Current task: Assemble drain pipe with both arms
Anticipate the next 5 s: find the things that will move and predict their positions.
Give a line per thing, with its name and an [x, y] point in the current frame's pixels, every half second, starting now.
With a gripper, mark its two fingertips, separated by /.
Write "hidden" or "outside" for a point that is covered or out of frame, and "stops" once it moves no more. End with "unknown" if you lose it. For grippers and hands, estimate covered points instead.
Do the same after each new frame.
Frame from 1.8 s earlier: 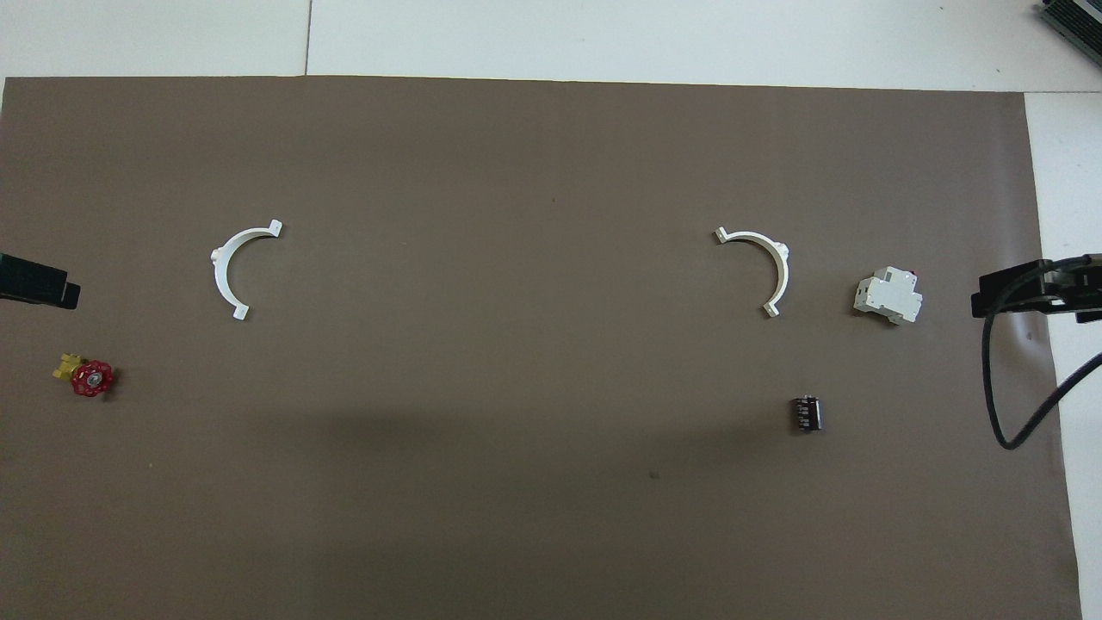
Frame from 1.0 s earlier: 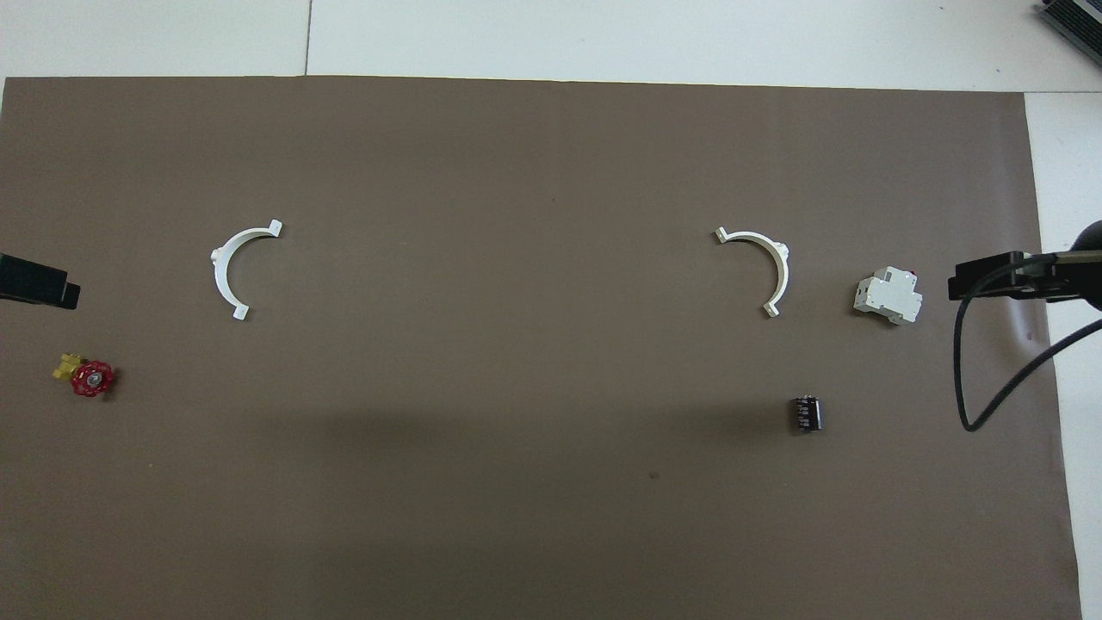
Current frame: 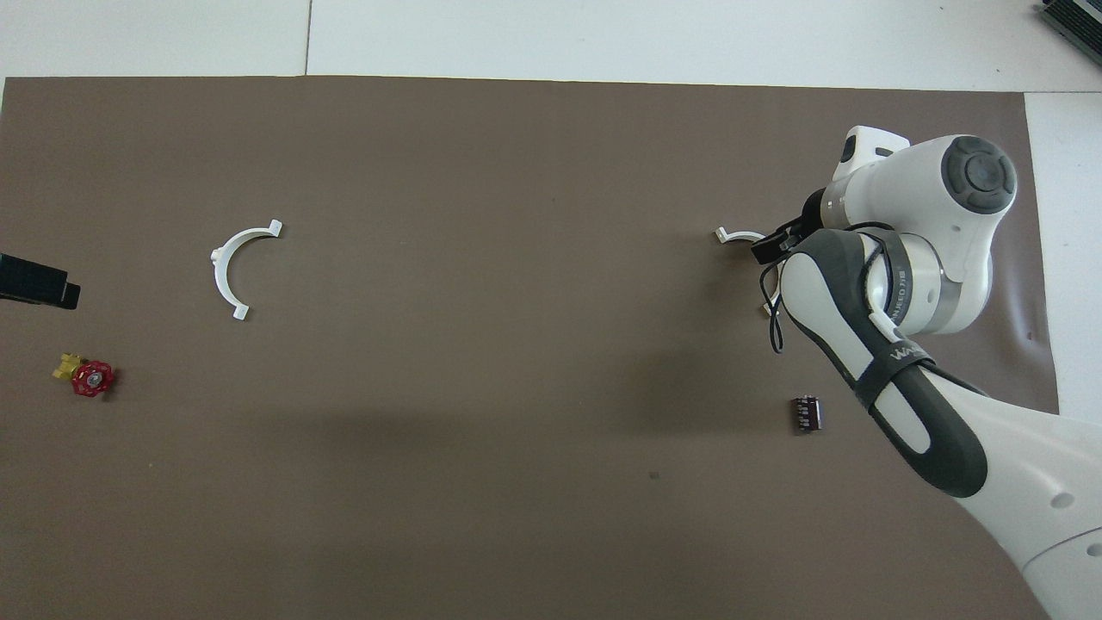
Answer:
white half-ring pipe clamp: [756, 270] [756, 270] [755, 269] [741, 259] [646, 271] [583, 300] [570, 316] [567, 326] stops
robot's left gripper: [63, 295]/outside [63, 295]/outside [63, 295]/outside [63, 295]/outside [63, 295]/outside [63, 296]/outside [63, 304]/outside [123, 296]/[40, 289] [179, 274]/[108, 268] [217, 268]/[154, 259] [232, 262]/[178, 249]
robot's right gripper: [810, 213]/[761, 245] [798, 220]/[759, 253] [782, 236]/[765, 251] [776, 231]/[766, 237] [661, 255]/[648, 259] [604, 290]/[592, 292] [593, 307]/[580, 310] [592, 311]/[580, 315] [595, 311]/[577, 316] [611, 294]/[554, 307] [720, 246]/[651, 243]

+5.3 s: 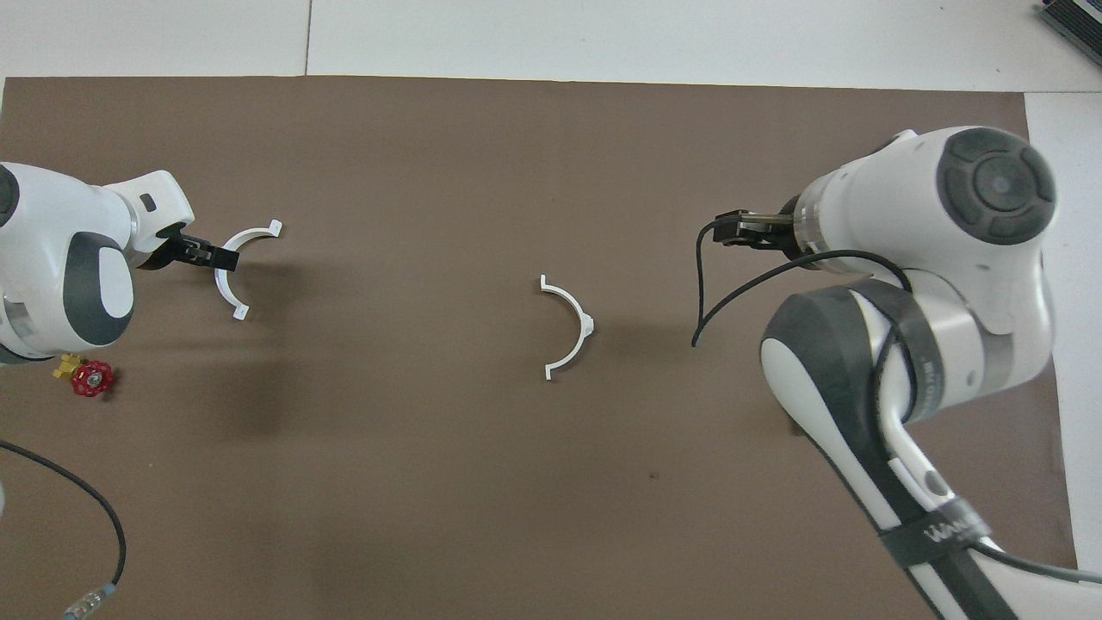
white half-ring pipe clamp: [245, 269] [245, 269] [245, 269] [245, 269] [245, 269] [252, 268] [292, 265] [382, 276] [455, 292] [497, 307] [516, 322]
robot's left gripper: [228, 257]/[175, 243] [231, 258]/[182, 244] [233, 258]/[186, 244] [233, 257]/[190, 245] [231, 258]/[196, 248] [223, 259]/[210, 256] [270, 257]/[257, 255] [371, 271]/[358, 271] [442, 291]/[428, 293] [485, 309]/[472, 312] [501, 325]/[488, 328]
robot's right gripper: [808, 244]/[734, 235] [981, 269]/[893, 258] [1052, 301]/[953, 295] [1040, 306]/[944, 303] stops

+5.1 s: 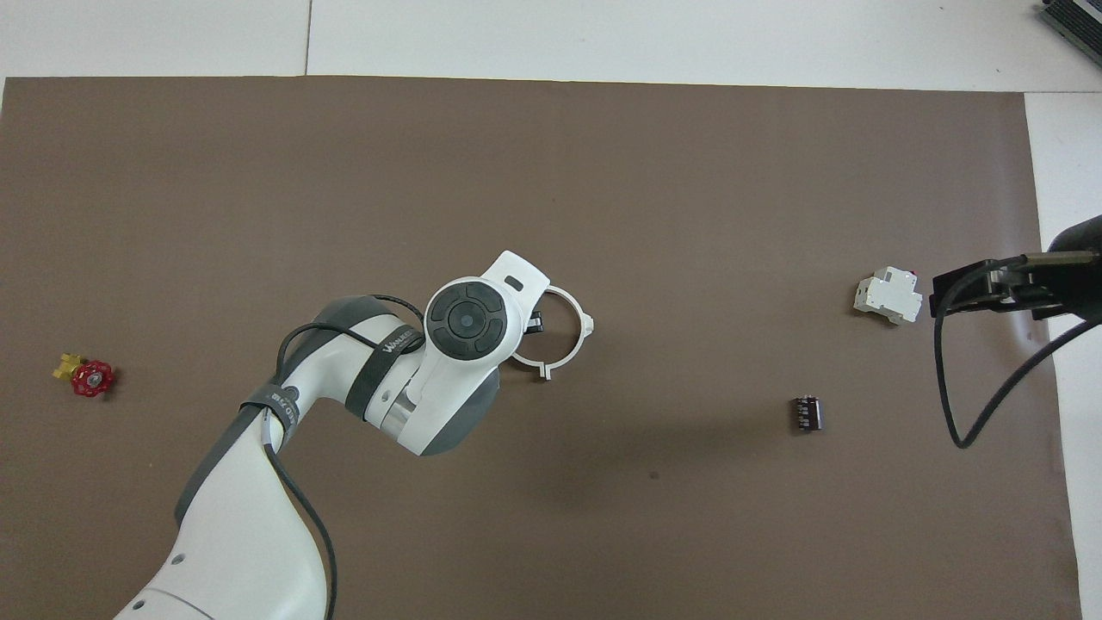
robot's left gripper: [502, 327]/[489, 330] [504, 330]/[491, 332] [506, 326]/[493, 328] [505, 327]/[492, 329] [505, 327]/[492, 329] [505, 328]/[492, 330] [506, 329]/[493, 331] [519, 326]/[480, 332] [527, 319]/[469, 329] [457, 294]/[393, 305] [337, 295]/[266, 297]

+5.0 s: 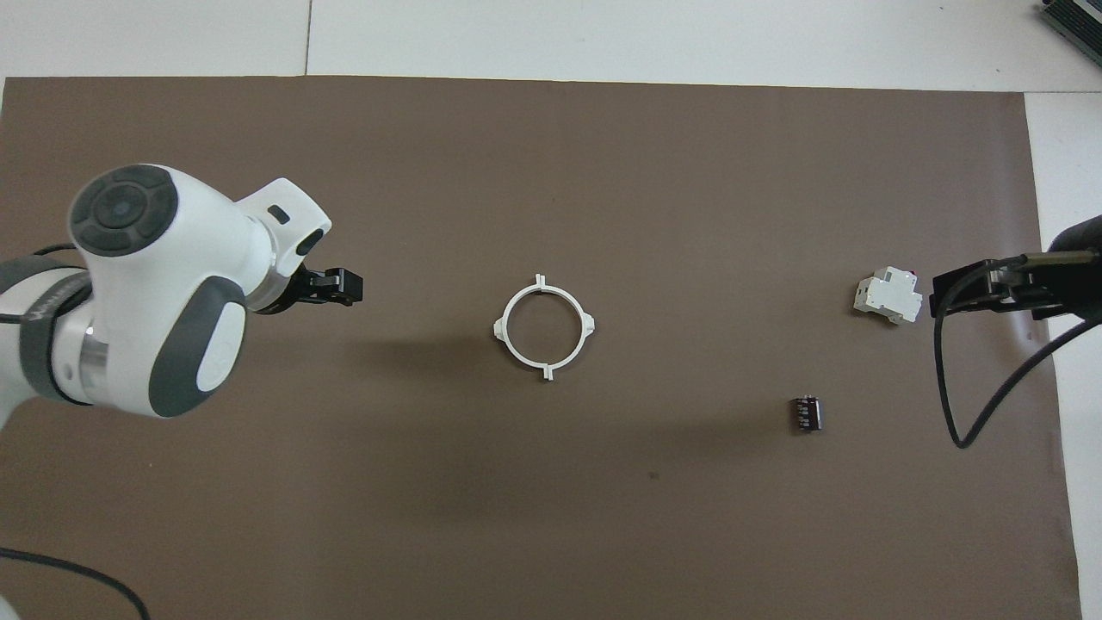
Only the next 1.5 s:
robot's left gripper: [346, 295]/[275, 297] [210, 313]/[133, 311] [100, 290]/[8, 281] [71, 279]/outside

